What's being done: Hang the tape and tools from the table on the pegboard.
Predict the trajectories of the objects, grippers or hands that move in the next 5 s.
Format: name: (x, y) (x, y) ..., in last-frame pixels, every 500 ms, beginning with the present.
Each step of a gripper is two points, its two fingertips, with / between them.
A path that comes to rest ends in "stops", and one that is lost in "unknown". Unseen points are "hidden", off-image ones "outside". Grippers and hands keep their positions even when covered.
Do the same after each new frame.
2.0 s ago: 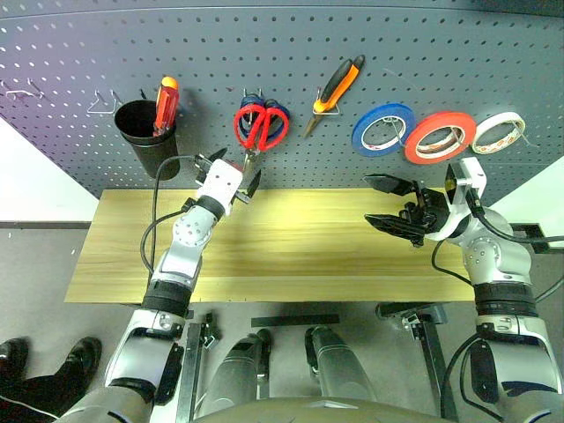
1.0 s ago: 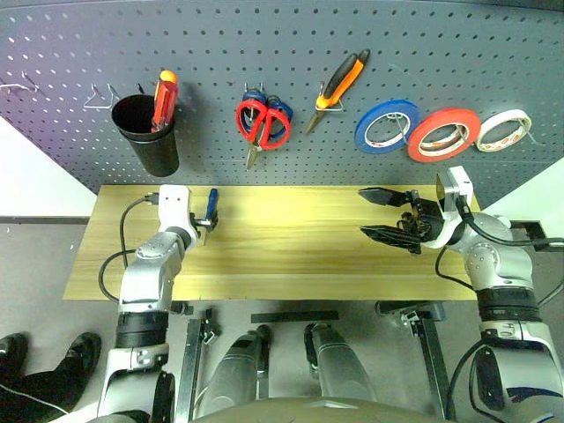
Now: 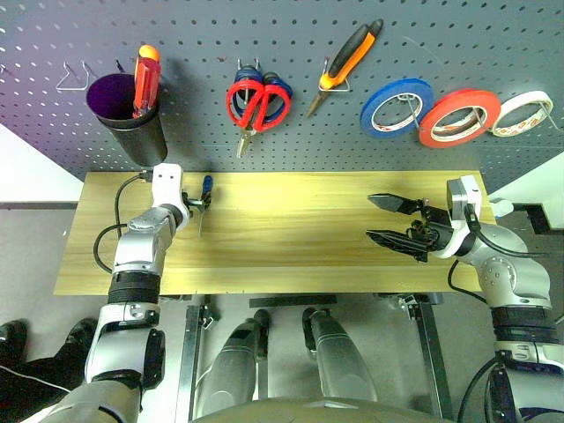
blue screwdriver: (205, 198) (207, 197) (209, 198) (211, 199) (216, 201) (221, 202) (205, 153) (175, 65) (149, 59) (152, 65) (154, 89)
left gripper: (171, 200)/(209, 196) (188, 201)/(226, 197) (199, 198)/(219, 196) (206, 197)/(216, 196) (211, 198)/(222, 200) (217, 200)/(227, 205) (201, 146)/(215, 153) (170, 52)/(188, 66) (142, 50)/(160, 62) (145, 60)/(162, 68) (147, 87)/(163, 93)

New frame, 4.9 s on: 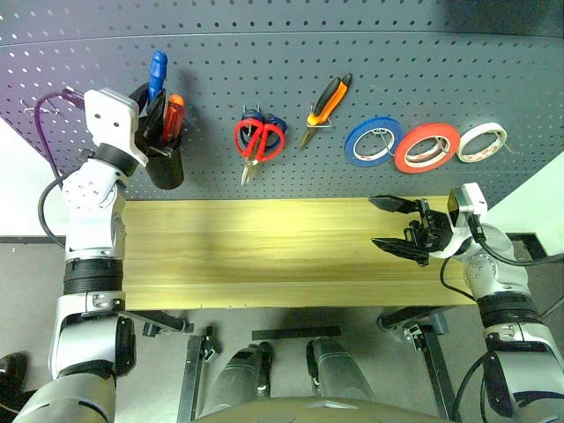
blue screwdriver: (155, 85) (149, 102) (144, 139) hidden (142, 149) (144, 152) (150, 160) (157, 169) (163, 177) stops
left gripper: (148, 83)/(165, 89) (143, 102)/(158, 107) (115, 104)/(159, 117) (115, 60)/(174, 82) (226, 145)/(260, 170) (247, 212)/(272, 234) (224, 222)/(252, 238) (196, 222)/(229, 232) (170, 224)/(208, 227) (169, 228)/(207, 231) (168, 232)/(206, 235)
right gripper: (371, 240)/(368, 199) (372, 239)/(369, 198) (372, 239)/(369, 198) (374, 232)/(370, 191) (376, 227)/(372, 187) (348, 235)/(348, 201) (340, 229)/(350, 207) (339, 219)/(360, 211) (345, 210)/(376, 211) (341, 223)/(372, 223) (337, 236)/(367, 235)

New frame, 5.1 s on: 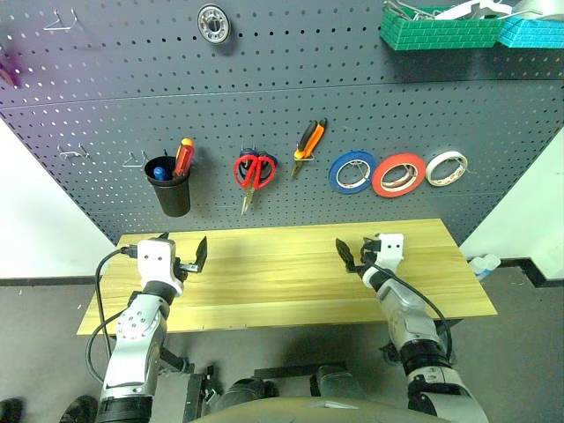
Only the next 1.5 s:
left gripper: (168, 233)/(205, 236) (168, 237)/(205, 241) (168, 241)/(205, 245) (167, 246)/(205, 249)

